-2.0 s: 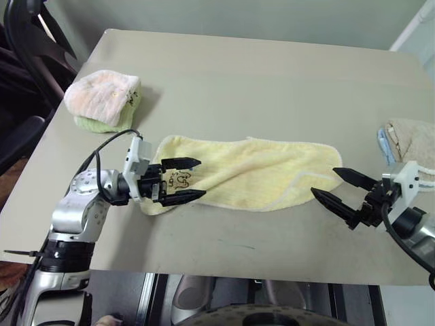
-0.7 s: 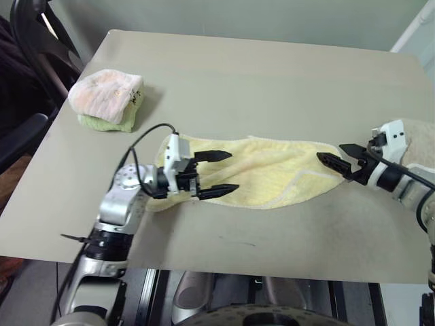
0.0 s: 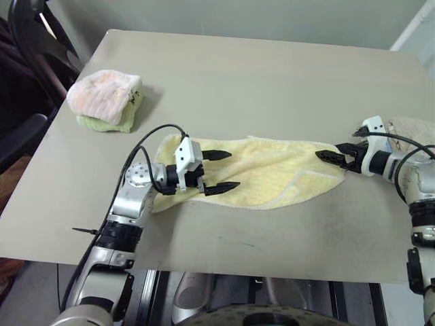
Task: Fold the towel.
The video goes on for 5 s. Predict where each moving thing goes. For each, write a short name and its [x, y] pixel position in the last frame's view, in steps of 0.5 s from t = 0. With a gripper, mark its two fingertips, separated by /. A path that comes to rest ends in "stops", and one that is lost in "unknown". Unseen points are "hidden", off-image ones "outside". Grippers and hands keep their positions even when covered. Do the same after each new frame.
yellow towel: [245, 172] [244, 172] [243, 171] [243, 171] [247, 167] [251, 167] [252, 167] [252, 168] [252, 168] [252, 166] [255, 142]
left gripper: [232, 154]/[241, 183] [227, 151]/[237, 180] [223, 149]/[234, 176] [223, 149]/[235, 176] [184, 113]/[203, 132] [167, 120]/[186, 132] [169, 129]/[183, 136] [179, 139]/[186, 141] [183, 142]/[185, 142] [181, 133]/[183, 133] [175, 95]/[176, 94]
right gripper: [334, 145]/[315, 152] [329, 147]/[317, 152] [322, 149]/[317, 151] [322, 150]/[319, 151] [322, 128]/[318, 128] [322, 129]/[319, 129] [323, 130]/[320, 130] [324, 131]/[321, 131] [324, 134]/[322, 134] [329, 134]/[326, 135] [343, 113]/[341, 113]

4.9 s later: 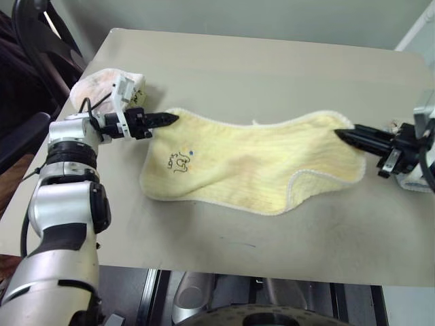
yellow towel: [252, 161] [268, 65] [247, 95] [234, 138] [222, 180] [221, 201] [218, 199] [218, 197] [219, 196] [221, 194] [222, 192]
left gripper: [177, 117]/[179, 117] [164, 5]/[164, 3] [145, 46]/[146, 45] [133, 105]/[135, 104] [122, 164]/[123, 163] [117, 179]/[119, 179] [121, 162]/[123, 162] [132, 153]/[134, 153] [135, 152]/[137, 151] stops
right gripper: [336, 130]/[334, 130] [371, 46]/[369, 46] [351, 92]/[349, 92] [343, 150]/[341, 150] [335, 209]/[332, 209] [330, 252]/[327, 253] [327, 232]/[324, 233] [317, 214]/[314, 214] [315, 206]/[312, 206] [315, 199]/[312, 200] [319, 190]/[311, 196]

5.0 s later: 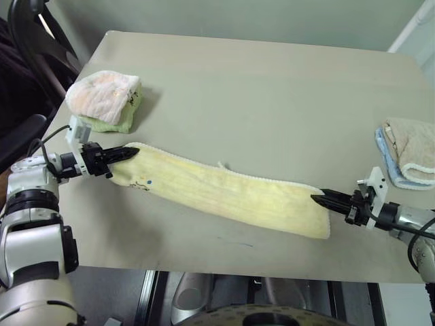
yellow towel: [222, 192] [222, 193] [222, 193] [222, 193] [222, 193] [222, 193] [222, 193] [224, 193] [234, 193] [262, 194] [249, 194]
left gripper: [137, 150]/[139, 149] [122, 135]/[133, 143] [164, 133]/[169, 152] [203, 158]/[204, 181] [225, 173]/[225, 198] [226, 168]/[228, 192] [226, 168]/[228, 193] [228, 168]/[230, 194] [228, 166]/[231, 192] stops
right gripper: [319, 190]/[311, 196] [332, 172]/[321, 185] [327, 181]/[322, 183] [306, 214]/[305, 220] [298, 223]/[298, 234] [298, 229]/[300, 241] [303, 223]/[304, 238] [312, 220]/[316, 237] [327, 219]/[330, 223] [354, 206]/[356, 209] [329, 198]/[330, 199]

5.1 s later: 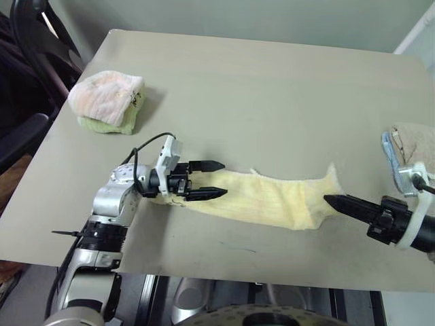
yellow towel: [247, 194] [232, 191] [225, 192] [224, 191] [224, 191] [224, 191] [222, 191] [215, 191] stops
left gripper: [225, 166]/[228, 192] [227, 166]/[230, 192] [226, 168]/[230, 193] [228, 166]/[232, 192] [225, 143]/[228, 164] [237, 173]/[239, 175] [267, 181]/[269, 182] [252, 200]/[254, 202] [258, 196]/[259, 198] [216, 169]/[221, 175] [159, 154]/[167, 164]
right gripper: [324, 196]/[325, 198] [285, 190]/[287, 192] [250, 202]/[251, 203] [252, 197]/[241, 204] [270, 175]/[258, 185] [277, 162]/[277, 164] [265, 172]/[264, 174] [254, 173]/[254, 175] [258, 170]/[257, 173] [257, 167]/[252, 179] [257, 166]/[247, 193]

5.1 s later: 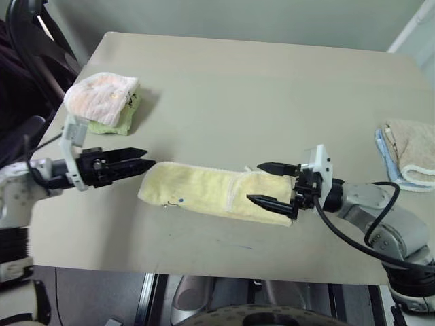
yellow towel: [217, 193] [215, 193] [214, 192] [213, 192] [213, 191] [213, 188] [234, 188] [248, 187] [255, 193] stops
left gripper: [148, 151]/[156, 162] [137, 189]/[142, 185] [138, 210]/[147, 198] [148, 199]/[155, 188] [153, 187]/[156, 185] [152, 170]/[154, 168] [203, 165]/[206, 164] [251, 178]/[253, 177] [274, 202]/[276, 203] [274, 202]/[279, 211] [279, 182]/[285, 196]
right gripper: [257, 166]/[246, 196] [252, 163]/[242, 190] [249, 164]/[238, 190] [252, 163]/[239, 189] [254, 163]/[241, 189] [259, 163]/[246, 188] [276, 156]/[259, 181] [294, 154]/[274, 176] [306, 155]/[284, 176] stops

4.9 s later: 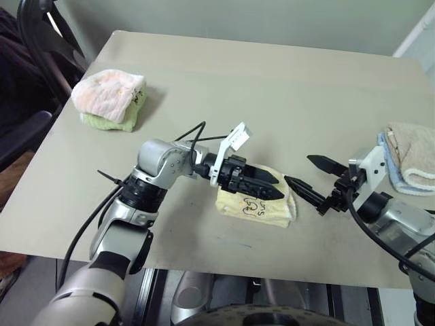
yellow towel: [256, 194] [256, 194] [257, 194] [259, 194] [256, 195] [254, 196] [257, 195] [256, 196] [248, 193] [260, 181] [282, 154]
left gripper: [279, 182]/[285, 196] [279, 182]/[285, 196] [240, 130]/[246, 154] [240, 160]/[242, 162] [251, 198]/[254, 199] [247, 201]/[249, 202] [242, 175]/[244, 177] [239, 182]/[241, 183] [243, 178]/[245, 179] [248, 166]/[250, 168] [250, 134]/[252, 135]
right gripper: [307, 156]/[284, 177] [307, 156]/[284, 177] [292, 149]/[276, 167] [274, 165]/[273, 167] [259, 177]/[258, 178] [264, 179]/[263, 181] [298, 164]/[286, 174] [292, 203]/[288, 202] [268, 198]/[263, 197] [278, 186]/[275, 185] [300, 162]/[297, 161]

